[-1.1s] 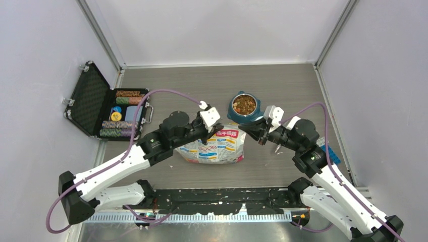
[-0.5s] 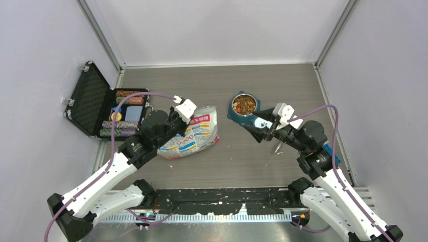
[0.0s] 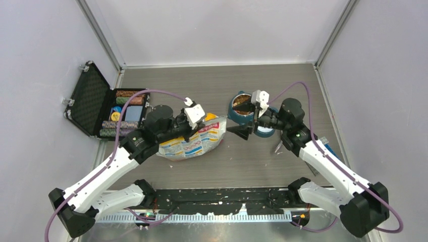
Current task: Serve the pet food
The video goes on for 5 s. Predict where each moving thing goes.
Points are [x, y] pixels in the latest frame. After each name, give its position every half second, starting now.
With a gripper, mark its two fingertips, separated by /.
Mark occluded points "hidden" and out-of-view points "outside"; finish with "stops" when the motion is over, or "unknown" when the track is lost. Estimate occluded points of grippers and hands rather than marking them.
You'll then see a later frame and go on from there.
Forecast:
printed pet food bag: [194, 138] [199, 140] [199, 140] [199, 140] [202, 137] [204, 137] [208, 136] [211, 138] [213, 140] stops
robot's left gripper: [205, 125]/[205, 125] [213, 130]/[213, 130] [209, 126]/[210, 126] [206, 123]/[206, 123] [189, 116]/[190, 116] [181, 111]/[190, 120] [180, 114]/[181, 114] [183, 119]/[183, 120] [184, 122]/[184, 122] [184, 122]/[184, 122] [177, 112]/[191, 125]
robot's right gripper: [227, 128]/[232, 109] [216, 134]/[215, 118] [214, 126]/[214, 125] [216, 123]/[216, 123] [223, 119]/[223, 119] [225, 121]/[226, 121] [231, 123]/[231, 123] [236, 126]/[236, 126] [219, 130]/[222, 112] [195, 131]/[196, 117] [198, 125]/[198, 125]

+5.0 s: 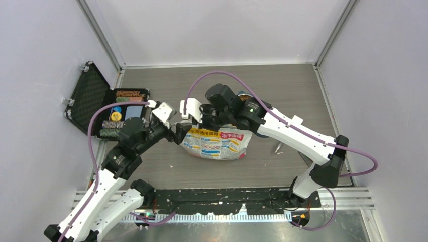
robot's left gripper: [177, 112]/[191, 125] [185, 116]/[198, 133] [199, 132]/[200, 133] [196, 132]/[196, 132] [194, 130]/[194, 130] [192, 129]/[192, 129] [189, 127]/[189, 128] [188, 128]/[189, 128] [188, 128]/[188, 129] [179, 121]/[191, 135] [170, 114]/[187, 131]
robot's right gripper: [198, 125]/[198, 125] [200, 128]/[200, 127] [204, 130]/[204, 130] [204, 129]/[204, 129] [214, 125]/[214, 125] [221, 121]/[221, 121] [241, 114]/[241, 113] [247, 114]/[247, 113] [254, 113]/[254, 112] [265, 108]/[267, 97] [260, 90]/[279, 71]

